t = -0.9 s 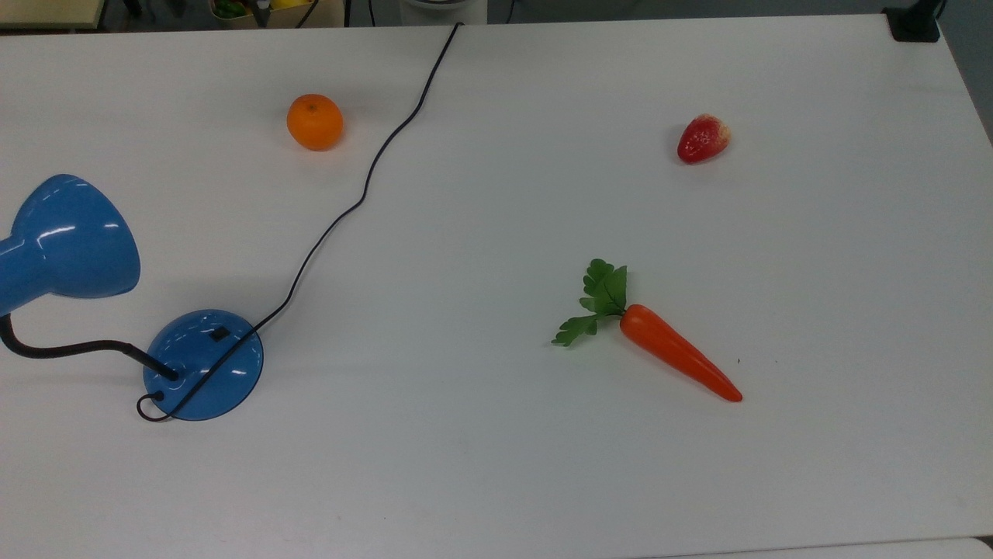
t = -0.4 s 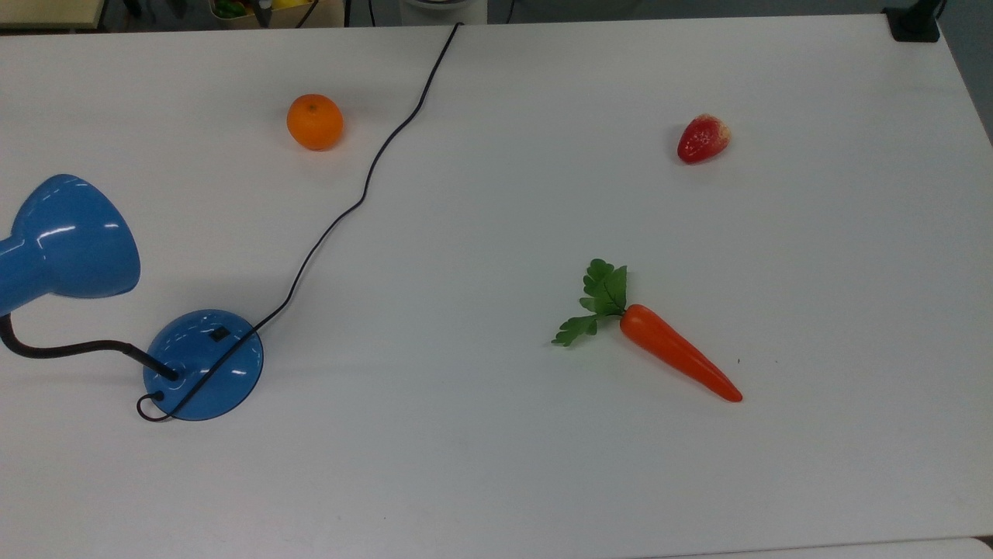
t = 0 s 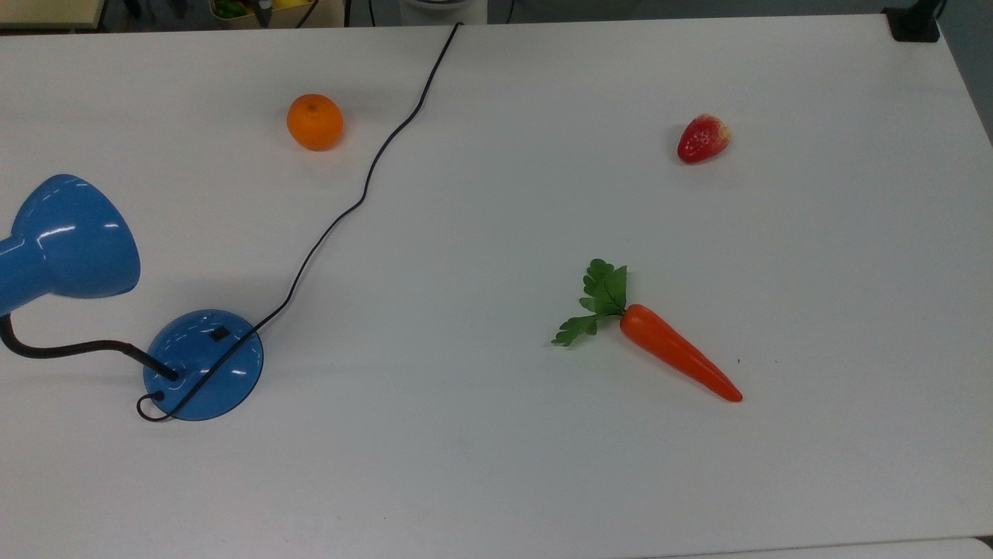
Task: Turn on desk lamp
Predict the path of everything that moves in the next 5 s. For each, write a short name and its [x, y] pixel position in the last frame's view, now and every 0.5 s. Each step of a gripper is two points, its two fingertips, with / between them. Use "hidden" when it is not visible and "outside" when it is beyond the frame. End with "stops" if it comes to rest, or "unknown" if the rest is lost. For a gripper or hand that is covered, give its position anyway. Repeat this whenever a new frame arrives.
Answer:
gripper: [184, 16]/[259, 23] [215, 27]/[243, 30] [200, 56]/[206, 57] [183, 122]/[185, 123] [215, 192]/[215, 193] [233, 262]/[233, 262] [219, 279]/[220, 280] [198, 293]/[198, 293] [199, 307]/[199, 307] [202, 321]/[203, 321] [210, 331]/[211, 332]

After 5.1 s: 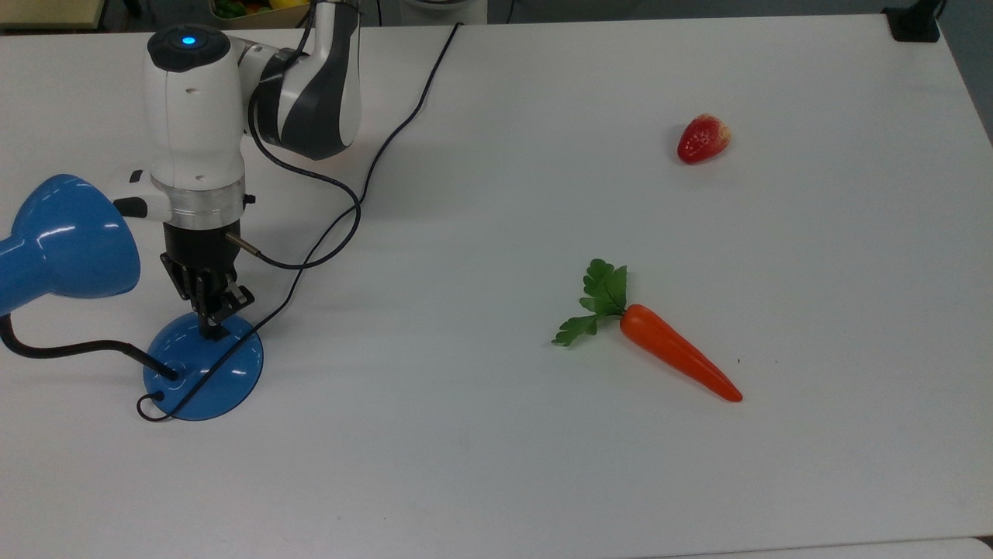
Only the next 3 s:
gripper: [212, 333]/[212, 333] [212, 334]/[213, 334] [211, 337]/[212, 337] [210, 338]/[211, 338] [205, 314]/[205, 314] [255, 239]/[255, 239] [278, 124]/[304, 128]

